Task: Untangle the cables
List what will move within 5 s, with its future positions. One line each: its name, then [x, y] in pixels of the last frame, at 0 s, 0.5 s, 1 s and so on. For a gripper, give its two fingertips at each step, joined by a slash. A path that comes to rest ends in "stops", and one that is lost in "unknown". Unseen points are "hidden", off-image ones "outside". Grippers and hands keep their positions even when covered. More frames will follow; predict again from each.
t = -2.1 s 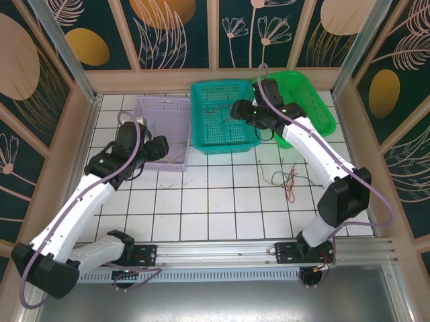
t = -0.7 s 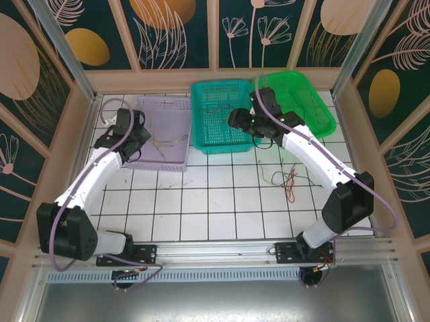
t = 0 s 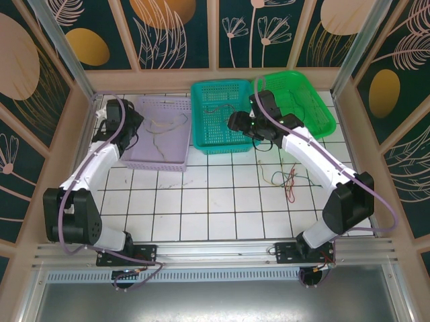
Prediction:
yellow cable: [274, 175] [274, 175] [274, 175] [274, 175] [274, 175] [274, 175] [273, 174] [272, 172] [271, 170] [264, 168] [251, 166]
green cable: [291, 179] [291, 179] [291, 179] [291, 179] [291, 179] [291, 179] [287, 178] [283, 177] [279, 175] [266, 174] [249, 173]
red cable: [290, 185] [290, 185] [290, 185] [290, 185] [290, 185] [290, 185] [286, 184] [282, 182] [278, 182] [274, 180] [273, 175]
robot's left gripper: [133, 117]/[134, 117] [132, 148]/[145, 137] [133, 127]/[146, 118] [221, 152]/[235, 151] [253, 172]/[267, 169] [268, 174]/[269, 174] [249, 157]/[250, 156] [245, 177]/[260, 173] [251, 176]/[261, 172] [249, 168]/[250, 168] [237, 168]/[238, 168]
robot's right gripper: [232, 123]/[246, 129] [231, 123]/[245, 129] [259, 129]/[271, 136] [289, 168]/[300, 177] [283, 170]/[295, 178] [283, 176]/[294, 183] [288, 179]/[292, 181] [278, 174]/[279, 174] [274, 172]/[275, 173] [277, 173]/[279, 175] [280, 174]/[280, 174]

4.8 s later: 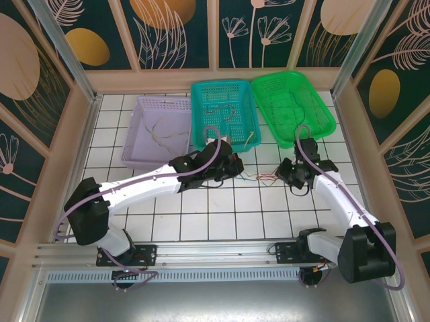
yellow cable: [257, 168] [241, 165] [227, 159] [222, 153] [234, 152] [231, 148] [221, 140] [192, 128] [161, 117] [156, 130] [158, 141]
green cable: [253, 174] [245, 173] stops
red cable: [272, 176] [273, 173] [278, 175] [283, 181] stops
robot's left gripper: [241, 165]/[241, 165] [223, 163]/[224, 163] [192, 159]/[193, 159] [201, 155]/[202, 155] [213, 152]/[213, 152] [216, 146]/[216, 146] [200, 127]/[200, 127] [170, 124]/[170, 124] [143, 104]/[144, 104] [153, 123]/[160, 118] [138, 110]/[148, 104]
robot's right gripper: [279, 174]/[281, 176] [286, 173]/[286, 173] [291, 172]/[291, 172] [288, 168]/[297, 177] [280, 142]/[290, 153] [280, 157]/[280, 158] [273, 161]/[273, 161] [254, 139]/[254, 139] [199, 121]/[200, 121] [183, 134]/[183, 134] [178, 137]/[178, 138]

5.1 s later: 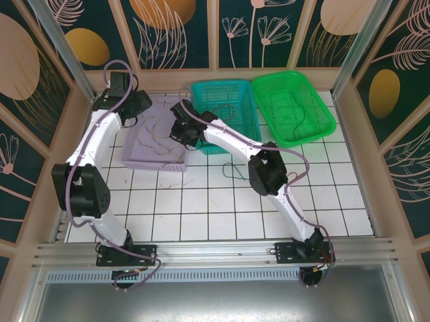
yellow cable: [159, 144] [160, 145] [163, 147] stops
robot's left gripper: [134, 108]/[145, 101] [135, 118]/[145, 110] [156, 128]/[163, 124] [165, 146]/[176, 146] [172, 147]/[181, 150] [175, 151]/[181, 154] [178, 151]/[180, 151] [169, 136]/[183, 138] [166, 131]/[179, 128] stops
robot's right gripper: [177, 138]/[178, 139] [177, 126]/[191, 130] [207, 112]/[218, 116] [236, 148]/[246, 152] [237, 146]/[247, 150] [237, 147]/[246, 151] [237, 147]/[246, 151] [243, 164]/[253, 166] [238, 171]/[247, 171] [234, 169]/[240, 169] [237, 176]/[243, 175]

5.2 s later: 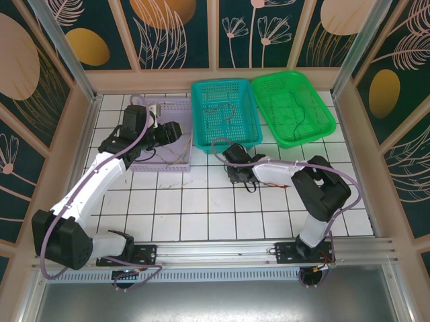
green cable: [242, 173] [245, 179] [253, 167] [259, 149] [250, 139] [242, 138] [237, 145] [235, 152] [238, 148] [237, 148] [239, 142]
red cable: [279, 182] [258, 197] stops
robot's left gripper: [166, 133]/[179, 129] [167, 134]/[178, 130] [209, 144]/[219, 141] [228, 133]/[237, 129] [237, 128]/[243, 126] [235, 130]/[236, 130] [230, 146]/[231, 147] [232, 149]/[233, 149] [235, 138]/[235, 138] [236, 139]/[237, 140] [239, 135]/[239, 135]
robot's right gripper: [236, 174]/[241, 174] [241, 171]/[241, 171] [252, 152]/[252, 152] [253, 137]/[253, 137] [248, 138]/[248, 138] [255, 132]/[255, 132] [264, 119]/[265, 119] [275, 102]/[288, 91] [266, 108]/[274, 121] [245, 117]/[246, 126] [237, 96]/[238, 96]

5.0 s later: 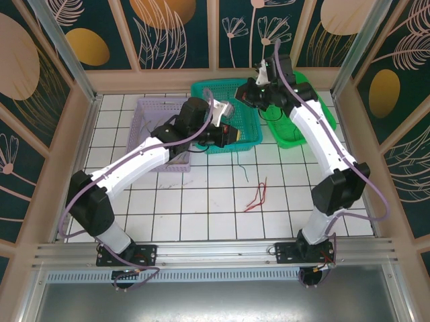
green cable: [239, 142] [244, 147] [245, 151] [246, 155] [250, 151] [278, 115] [281, 116] [284, 117] stops
robot's left gripper: [239, 135]/[240, 135] [245, 140]/[246, 141] [246, 149]/[247, 149] [246, 145]/[247, 145] [247, 144]/[247, 144] [240, 137]/[251, 138] [226, 134]/[238, 134] [223, 137]/[234, 137] [220, 149]/[230, 148] stops
robot's right gripper: [237, 96]/[238, 96] [246, 92]/[252, 92] [276, 85]/[290, 93] [248, 126]/[255, 136] [241, 130]/[242, 132] [276, 91]/[277, 91] [287, 75]/[287, 75] [283, 84]/[295, 89] [264, 162]/[273, 167] [263, 200]/[269, 204] [264, 198]/[267, 199]

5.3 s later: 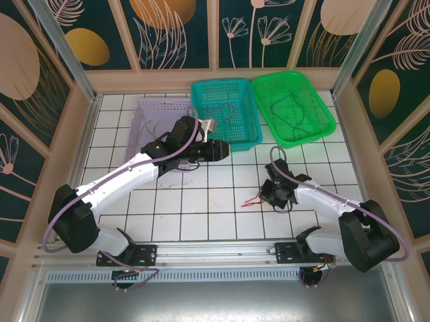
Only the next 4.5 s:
red cable: [257, 197] [255, 188] [249, 172] [243, 163] [239, 166] [238, 166] [251, 150] [264, 134] [268, 119] [266, 87]
robot's left gripper: [221, 150]/[229, 150] [222, 150]/[230, 149] [229, 151]/[238, 150] [238, 157]/[246, 158] [236, 155]/[240, 156] [233, 156]/[234, 156] [222, 163]/[223, 163] [231, 176]/[231, 177] [242, 168]/[242, 168] [220, 162]/[232, 168]
robot's right gripper: [263, 197]/[266, 198] [265, 196]/[265, 196] [255, 160]/[256, 160] [247, 157]/[247, 157] [244, 160]/[244, 160] [246, 158]/[246, 158] [274, 132]/[274, 132] [294, 95]/[294, 95] [294, 73]/[294, 73] [303, 53]/[303, 53]

